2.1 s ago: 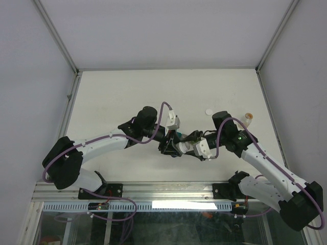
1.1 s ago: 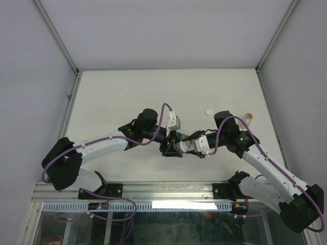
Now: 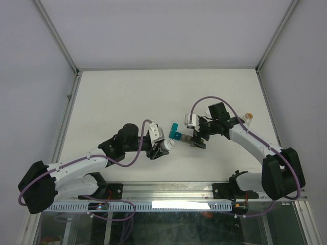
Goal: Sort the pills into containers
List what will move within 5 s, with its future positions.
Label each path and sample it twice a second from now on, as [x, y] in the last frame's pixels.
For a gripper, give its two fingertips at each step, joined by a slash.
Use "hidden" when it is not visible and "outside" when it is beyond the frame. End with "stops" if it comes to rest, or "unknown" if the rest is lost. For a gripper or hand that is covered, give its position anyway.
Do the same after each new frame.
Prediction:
white pill bottle: [166, 146] [162, 145] [165, 148] [170, 154] [174, 157] hidden hidden hidden [176, 148] [178, 146] [179, 146]
multicolored pill organizer: [186, 138] [186, 138] [192, 140] [201, 145] [202, 150] stops
robot's left gripper: [166, 143]/[169, 152] [164, 141]/[167, 151] [167, 145]/[168, 155] [173, 149]/[174, 158] [174, 154]/[175, 163] [175, 150]/[178, 158] [174, 148]/[178, 155] stops
robot's right gripper: [190, 145]/[191, 129] [190, 145]/[191, 134] [197, 144]/[198, 137] [208, 154]/[207, 146] [205, 150]/[204, 136] [214, 134]/[220, 124] stops

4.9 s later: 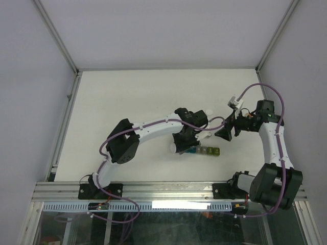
white pill bottle: [179, 146] [179, 145] [179, 144] [180, 144] hidden hidden hidden hidden hidden hidden [167, 156]
multicolored pill organizer: [202, 150] [202, 150] [202, 150] [202, 150] [202, 150] [202, 150] [199, 151] [190, 152] [188, 152] stops
robot's left gripper: [177, 146]/[181, 154] [177, 143]/[180, 151] [177, 142]/[180, 151] [178, 143]/[180, 152] [174, 145]/[176, 154] [167, 144]/[168, 153] [164, 143]/[164, 152] [155, 146]/[155, 156] [158, 147]/[158, 156] [167, 149]/[168, 158] [165, 154]/[168, 163]
robot's right gripper: [215, 133]/[221, 123] [215, 134]/[221, 124] [219, 134]/[226, 124] [224, 136]/[232, 126] [223, 145]/[228, 129] [215, 160]/[214, 143] [213, 155]/[212, 147] [202, 155]/[200, 148] [209, 145]/[211, 132] [213, 140]/[218, 129] [213, 140]/[218, 129]

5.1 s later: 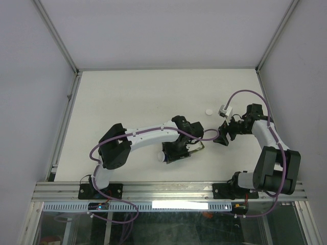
white pill bottle: [167, 156] [168, 156] [168, 155] [167, 155] [167, 155] [167, 156] [167, 156] hidden [171, 140] [167, 127] [168, 123]
robot's left gripper: [164, 155]/[168, 163] [164, 156]/[168, 164] [165, 155]/[169, 163] [164, 154]/[168, 162] [164, 154]/[168, 162] [163, 153]/[167, 161] [165, 153]/[168, 162] [170, 147]/[174, 156] [167, 134]/[172, 143] [170, 121]/[174, 130] [169, 120]/[173, 128]
robot's right gripper: [213, 140]/[219, 130] [213, 141]/[219, 130] [213, 141]/[219, 130] [214, 140]/[219, 130] [214, 141]/[219, 131] [214, 141]/[219, 131] [214, 141]/[220, 131] [213, 143]/[217, 131] [213, 138]/[213, 121] [214, 120]/[215, 104] [210, 121]/[210, 107]

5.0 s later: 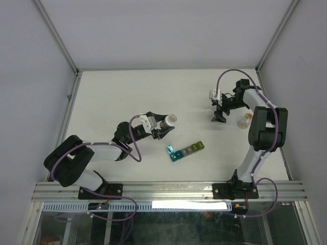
white pill bottle: [168, 122] [167, 127] [167, 127] [167, 128] [167, 129] [169, 132] [170, 137] [171, 137] [171, 137] [170, 132] [170, 125]
white bottle cap: [209, 112] [209, 112] hidden hidden hidden [187, 119] [180, 127] [177, 133] [177, 133] [175, 127] [175, 121]
robot's left gripper: [170, 117]/[174, 126] [168, 122]/[172, 130] [168, 122]/[172, 131] [168, 123]/[172, 131] [169, 124]/[173, 132] [172, 129]/[175, 137] [172, 133]/[174, 142] [175, 135]/[177, 144] [175, 136]/[177, 145] [174, 130]/[177, 138] [173, 119]/[179, 126]
robot's right gripper: [211, 120]/[212, 105] [210, 116]/[210, 105] [209, 118]/[209, 109] [207, 117]/[208, 110] [206, 116]/[207, 111] [188, 122]/[188, 115] [181, 131]/[179, 124] [178, 136]/[175, 129] [177, 138]/[175, 131] [175, 131]/[174, 125] [174, 118]/[177, 114]

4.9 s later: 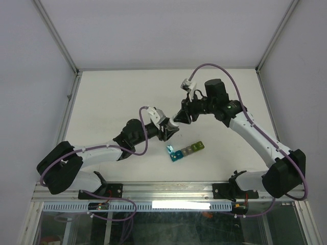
white pill bottle: [170, 126] [171, 124] [174, 122] [177, 128] [179, 134] [178, 135] [179, 134] [179, 137] [178, 142] stops
white bottle cap: [174, 121] [176, 119] [178, 117] [182, 125] [185, 131] [184, 132] [185, 130] [185, 134] [186, 136] stops
robot's left gripper: [174, 120]/[179, 128] [175, 115]/[181, 122] [177, 116]/[182, 124] [182, 128]/[183, 137] [184, 132]/[184, 141] [184, 133]/[184, 142] [184, 132]/[184, 141] [185, 132]/[184, 141] [186, 141]/[181, 148] [183, 147]/[177, 152] [183, 145]/[177, 150]
robot's right gripper: [174, 120]/[177, 115] [171, 116]/[178, 111] [179, 113]/[186, 106] [193, 131]/[188, 108] [190, 138]/[184, 121] [187, 136]/[183, 126] [187, 134]/[184, 126] [186, 135]/[183, 127] [188, 141]/[183, 133] stops

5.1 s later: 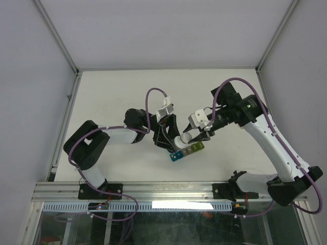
white pill bottle: [177, 143] [177, 143] [176, 143] [176, 142] [177, 140] [177, 139] [179, 139] [181, 134] [180, 131] [177, 131] [176, 131]
white bottle cap: [186, 137] [183, 139] [181, 141] [182, 139] [183, 137] [184, 136] [185, 135] [188, 131] [185, 129] stops
robot's left gripper: [183, 145]/[177, 150] [183, 144]/[178, 150] [182, 144]/[177, 151] [182, 141]/[179, 148] [182, 139]/[180, 145] [183, 139]/[181, 145] [185, 140]/[181, 144] [186, 134]/[183, 139] [184, 132]/[182, 139] [181, 130]/[181, 138] [181, 129]/[181, 138]
robot's right gripper: [188, 142]/[184, 133] [185, 143]/[181, 135] [183, 145]/[179, 137] [183, 143]/[180, 135] [184, 141]/[182, 133] [185, 140]/[182, 132] [187, 140]/[184, 132] [189, 143]/[184, 125] [193, 139]/[189, 120] [183, 138]/[181, 123] [183, 134]/[182, 124]

